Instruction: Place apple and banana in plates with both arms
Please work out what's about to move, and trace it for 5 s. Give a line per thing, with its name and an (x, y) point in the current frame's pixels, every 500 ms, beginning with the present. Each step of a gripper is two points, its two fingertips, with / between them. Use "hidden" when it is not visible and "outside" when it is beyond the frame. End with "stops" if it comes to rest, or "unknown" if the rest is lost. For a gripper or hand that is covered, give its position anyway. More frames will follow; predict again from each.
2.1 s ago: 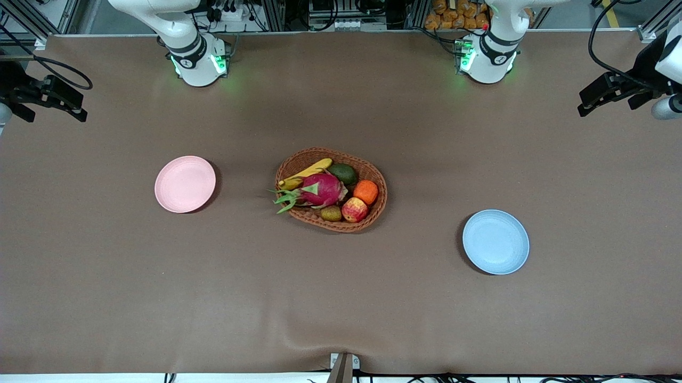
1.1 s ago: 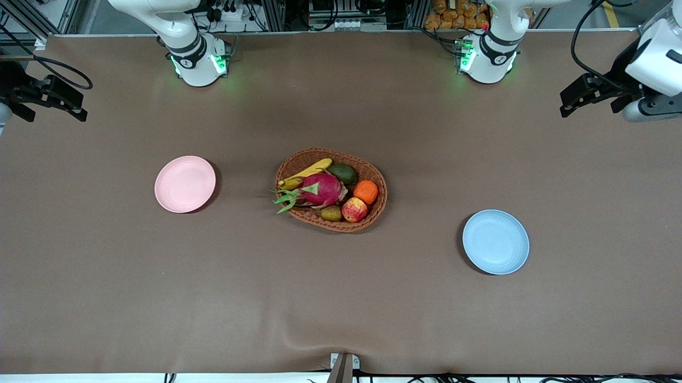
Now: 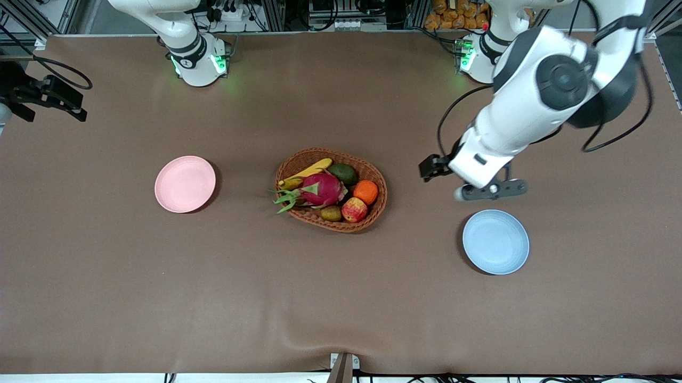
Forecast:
red apple: (355, 210) hidden hidden hidden hidden hidden hidden hidden (423, 202) (460, 215) (496, 229)
robot's left gripper: (426, 178)/(462, 175) (362, 194)/(396, 197) (341, 201)/(373, 206) (338, 201)/(367, 204) (341, 202)/(366, 204) (341, 206)/(367, 207) (341, 209)/(364, 210) (342, 210)/(367, 211) (412, 212)/(442, 207) (497, 234)/(525, 230) (516, 237)/(541, 234)
robot's right gripper: (35, 116)/(84, 115) (35, 116)/(84, 115) (35, 116)/(84, 115) (35, 116)/(84, 115) (35, 116)/(84, 115) (35, 116)/(84, 115) (35, 116)/(84, 115) (35, 116)/(84, 115) (35, 116)/(83, 115) (51, 127)/(97, 126) (100, 158)/(140, 156)

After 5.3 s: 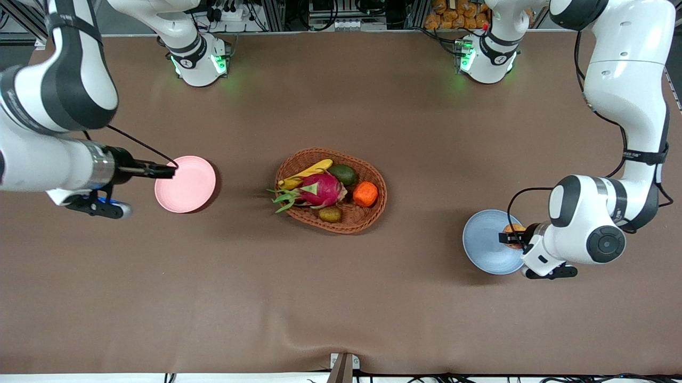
red apple: (515, 236) (503, 238) (493, 234) (482, 230) stops
yellow banana: (306, 172) (306, 172) (306, 172) (306, 172) (306, 172) (306, 172) (304, 169) (271, 155) (207, 166) (187, 184) (181, 187)
robot's left gripper: (504, 236)/(529, 235) (493, 241)/(521, 239) (508, 246)/(541, 244) (549, 231)/(590, 228) (582, 183)/(631, 178) (582, 152)/(629, 147) (586, 138)/(632, 132) (584, 138)/(630, 132) (580, 139)/(625, 133) stops
robot's right gripper: (137, 163)/(171, 168) (189, 168)/(215, 187) (236, 174)/(252, 193) (261, 178)/(272, 192) (275, 179)/(283, 190) (279, 180)/(284, 187) (279, 180)/(281, 183) (246, 168)/(249, 170) (180, 184)/(184, 184) (166, 208)/(170, 208) (159, 209)/(163, 209)

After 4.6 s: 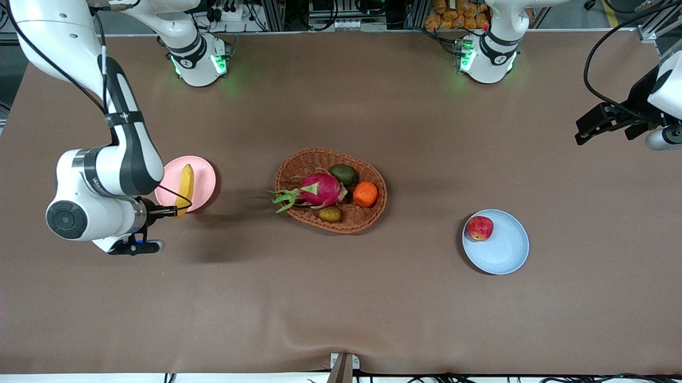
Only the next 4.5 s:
robot's left gripper: (579, 141)/(625, 136) (577, 141)/(623, 136) (577, 140)/(623, 135) (570, 139)/(616, 135) (570, 139)/(616, 135) (572, 139)/(618, 135) (572, 139)/(619, 135) (571, 139)/(617, 135) (568, 137)/(614, 134) (570, 130)/(617, 126)
robot's right gripper: (165, 210)/(169, 210) (161, 208)/(164, 208) (166, 207)/(169, 206) (158, 210)/(175, 209) (115, 216)/(151, 214) (69, 192)/(111, 191) (24, 143)/(73, 143) (39, 127)/(85, 130) (45, 123)/(90, 126) (44, 121)/(90, 124)

